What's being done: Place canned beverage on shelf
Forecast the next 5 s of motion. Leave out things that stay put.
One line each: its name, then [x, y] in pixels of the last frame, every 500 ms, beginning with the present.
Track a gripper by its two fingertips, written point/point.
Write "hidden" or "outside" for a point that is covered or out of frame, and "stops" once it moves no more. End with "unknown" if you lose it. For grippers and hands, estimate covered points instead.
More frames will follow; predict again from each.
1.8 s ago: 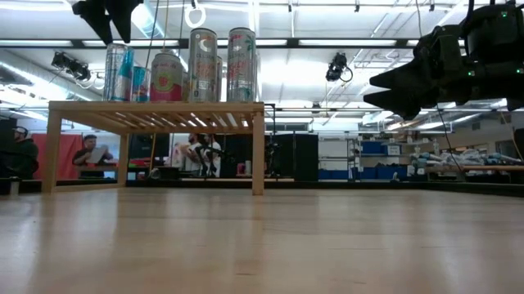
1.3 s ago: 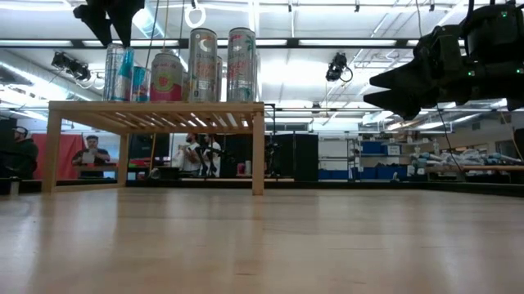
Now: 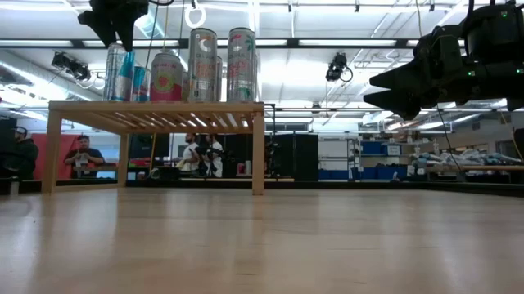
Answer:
robot's left gripper: [116, 56]/[129, 51] [115, 56]/[127, 52] [116, 52]/[125, 46] [119, 52]/[124, 46] [122, 50]/[126, 41] [118, 51]/[124, 45] [118, 51]/[124, 45] [117, 51]/[124, 45] [114, 51]/[126, 43] [115, 50]/[129, 40] [114, 49]/[128, 39]

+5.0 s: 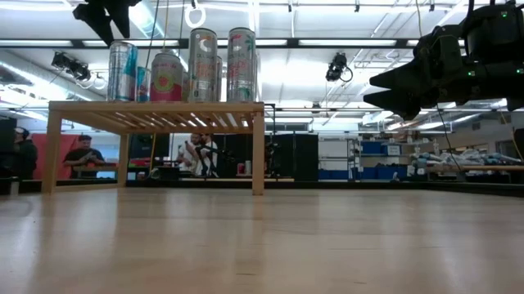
robot's left gripper: [114, 49]/[128, 39] [109, 46]/[125, 38] [106, 60]/[122, 52] [109, 58]/[124, 50] [106, 59]/[121, 52] [104, 58]/[119, 54] [98, 54]/[113, 50] [104, 55]/[120, 47] [111, 58]/[129, 52] [107, 58]/[125, 55] [100, 58]/[118, 56]

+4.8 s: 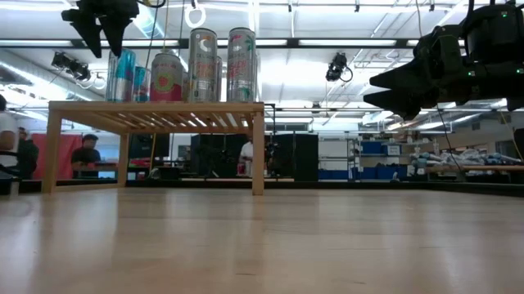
robot's left gripper: [100, 58]/[118, 56] [105, 57]/[123, 51] [114, 58]/[136, 53] [109, 59]/[131, 57] [102, 61]/[122, 60] [108, 53]/[127, 49] [121, 51]/[141, 48] [121, 51]/[140, 48] [116, 55]/[138, 54] [115, 59]/[136, 59] [121, 60]/[140, 58]

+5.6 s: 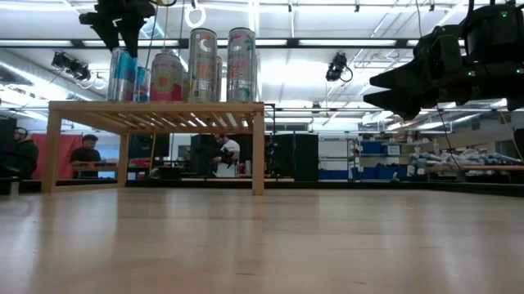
blue and silver Red Bull can: [123, 76] [114, 74] [116, 73] [117, 73] [118, 70] [120, 68] [123, 65] [121, 66] [118, 68] [115, 71] [113, 73]
robot's left gripper: [119, 59]/[133, 58] [110, 57]/[123, 55] [117, 57]/[123, 53] [117, 56]/[120, 53] [114, 57]/[114, 54] [119, 50]/[117, 44] [126, 43]/[122, 36] [126, 43]/[120, 38] [122, 45]/[118, 40] [123, 45]/[121, 38] [117, 59]/[115, 52]

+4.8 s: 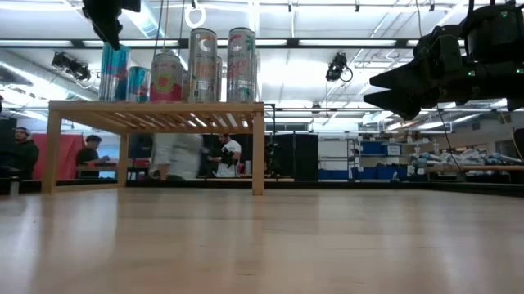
robot's left gripper: [118, 58]/[117, 51] [115, 57]/[113, 51] [116, 57]/[114, 50] [118, 56]/[117, 50] [117, 56]/[116, 49] [119, 56]/[118, 50] [120, 56]/[119, 49] [117, 57]/[116, 50] [112, 44]/[112, 38] [105, 19]/[109, 12] outside

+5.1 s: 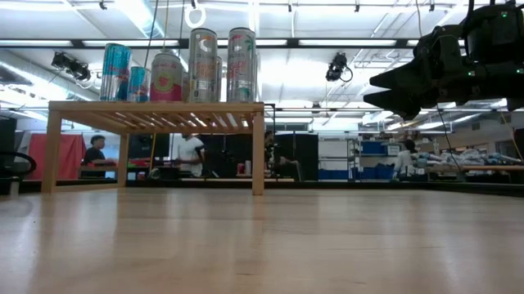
blue and silver Red Bull can: [115, 73] [115, 73] [115, 73] [115, 73] [124, 77] [129, 80] stops
robot's left gripper: outside outside [121, 3]/outside [132, 20]/outside [134, 67]/[140, 54] [131, 97]/[141, 89] [131, 99]/[141, 92] [133, 99]/[142, 92] [135, 99]/[143, 91] [136, 99]/[143, 91] [136, 92]/[143, 83]
robot's right gripper: [368, 82]/[362, 99] [368, 82]/[362, 99] [377, 48]/[369, 69] [401, 4]/[388, 31] outside/[404, 13] outside outside outside outside stops

